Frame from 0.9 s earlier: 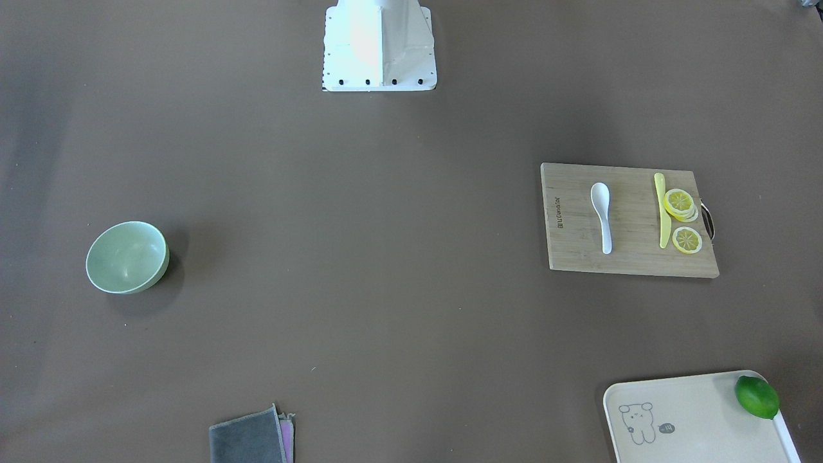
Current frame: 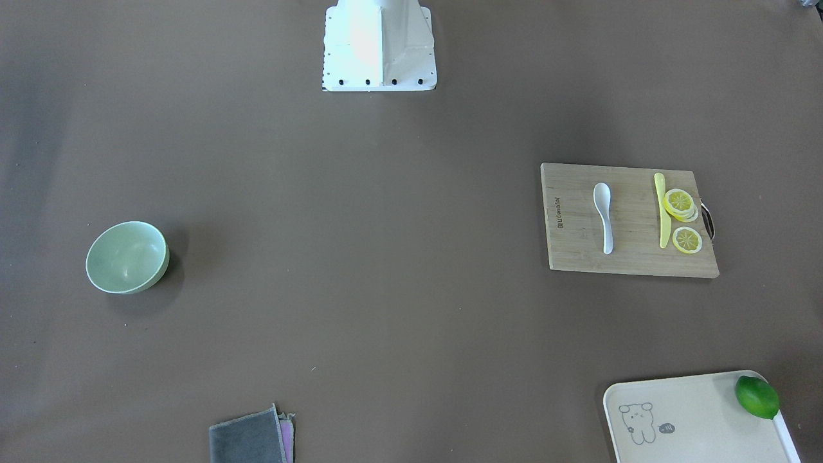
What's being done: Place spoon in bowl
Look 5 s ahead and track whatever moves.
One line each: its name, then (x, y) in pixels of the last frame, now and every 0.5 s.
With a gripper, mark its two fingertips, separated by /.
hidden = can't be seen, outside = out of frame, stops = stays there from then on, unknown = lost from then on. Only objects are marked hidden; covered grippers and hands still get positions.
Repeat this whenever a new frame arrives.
pale green bowl: (127, 257) (127, 257) (127, 257) (127, 257) (127, 257) (127, 257) (127, 257) (127, 257) (127, 257) (160, 247) (253, 229)
robot's left gripper: outside outside outside outside outside/(822, 161) (770, 176)/(725, 166) (698, 185)/(655, 181) (678, 192)/(635, 188) (671, 192)/(629, 187) (656, 193)/(615, 190) (643, 210)/(603, 207)
robot's right gripper: outside outside outside outside outside outside (41, 210)/outside (95, 242)/(47, 257) (115, 256)/(75, 267) (127, 255)/(123, 256) (218, 240)/(216, 241)

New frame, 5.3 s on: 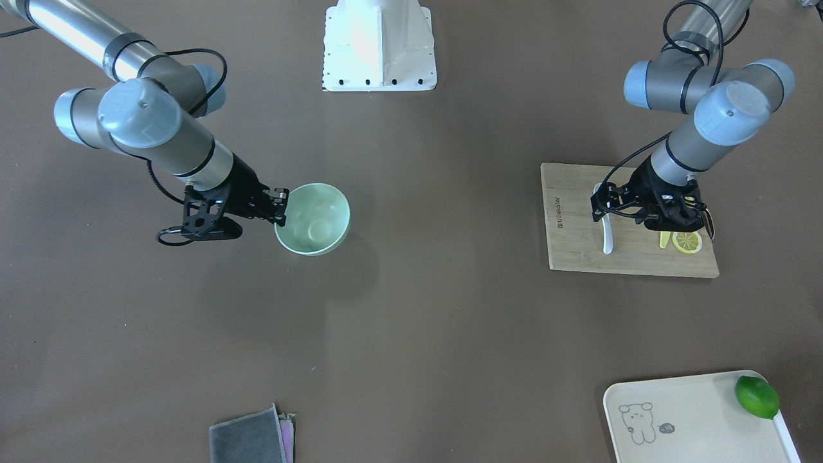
pale green bowl: (312, 219) (350, 201) (377, 188) stops
white spoon: (604, 215) (604, 215) (582, 212) (504, 201) (425, 190) (380, 188) (379, 198) (378, 206) stops
robot's left gripper: (635, 221)/(596, 219) (617, 224)/(592, 223) (607, 225)/(599, 225) (559, 222)/(551, 221) (428, 185)/(420, 182) (371, 185)/(363, 182) (390, 203)/(366, 195) (471, 209)/(425, 195) (656, 232)/(605, 220) (816, 196)/(764, 184) outside/(777, 166)
robot's right gripper: (282, 223)/(280, 223) (335, 200)/(333, 200) (348, 191)/(347, 191) (352, 191)/(339, 192) (301, 192)/(260, 194) (228, 205)/(185, 207) (210, 208)/(166, 209) (155, 213)/(111, 215) (17, 217)/outside outside outside

